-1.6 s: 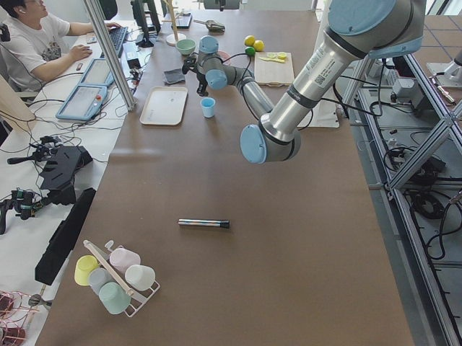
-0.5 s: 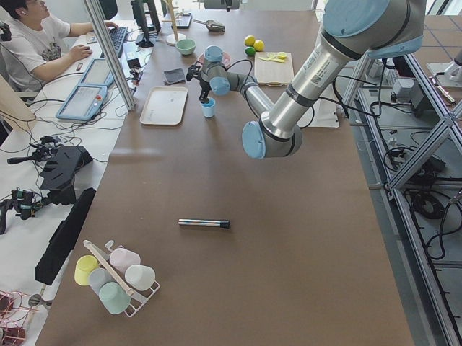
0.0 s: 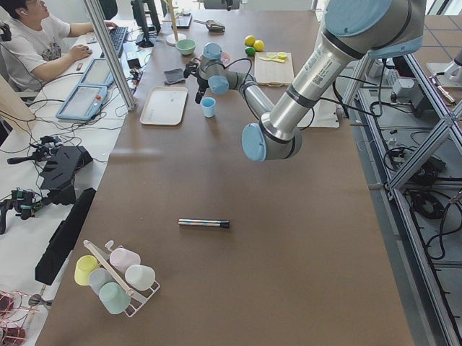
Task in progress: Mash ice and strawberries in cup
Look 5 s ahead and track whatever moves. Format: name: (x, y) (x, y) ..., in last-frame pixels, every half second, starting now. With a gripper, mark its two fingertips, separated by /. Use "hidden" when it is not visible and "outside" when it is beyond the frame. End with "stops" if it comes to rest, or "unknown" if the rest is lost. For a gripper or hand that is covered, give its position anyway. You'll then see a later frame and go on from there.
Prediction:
steel muddler with black tip: (204, 223) (204, 223) (204, 223) (204, 223) (204, 223) (204, 223) (204, 223) (198, 212) (191, 201) (185, 190) (182, 137)
robot's left gripper: (198, 103)/(204, 92) (173, 130)/(179, 117) (157, 175)/(161, 158) (165, 220)/(169, 202) (175, 234)/(178, 215) (179, 229)/(183, 212) (182, 226)/(184, 216) (184, 227)/(186, 218) (183, 223)/(185, 218) (167, 194)/(169, 189) (151, 127)/(153, 122)

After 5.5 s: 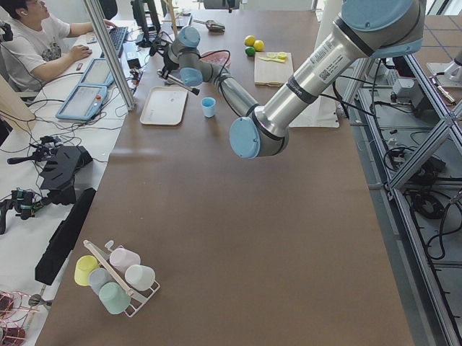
steel muddler with black tip: (179, 82) (189, 87) (199, 91) (198, 92) (195, 91) (191, 90) (193, 91) stops
robot's left gripper: (162, 78)/(164, 73) (175, 75)/(177, 70) (182, 82)/(184, 78) (182, 80)/(184, 76) (177, 77)/(179, 73) (176, 81)/(178, 76) (178, 85)/(180, 80) (182, 88)/(184, 84) (182, 79)/(184, 74) (177, 80)/(179, 75) (180, 86)/(183, 81)

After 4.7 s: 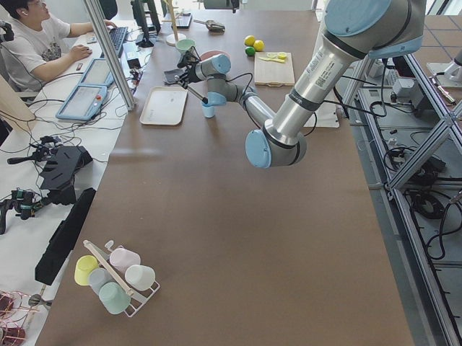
steel muddler with black tip: (192, 91) (197, 93) (196, 90) (182, 96) (171, 133) (175, 192) (188, 215) (194, 221) (198, 220) stops
robot's left gripper: (177, 83)/(179, 79) (182, 86)/(184, 82) (182, 84)/(185, 80) (166, 77)/(169, 73) (151, 125)/(153, 121) (155, 192)/(157, 187) (168, 222)/(170, 216) (176, 218)/(178, 212) (171, 208)/(176, 192) (154, 185)/(158, 164) (165, 193)/(168, 170)

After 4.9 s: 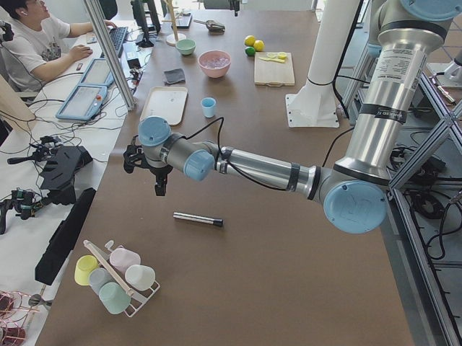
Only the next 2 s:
robot's left gripper: (163, 192)/(166, 170) (161, 194)/(165, 170) (164, 212)/(167, 187) (172, 230)/(176, 205) (173, 232)/(176, 207)

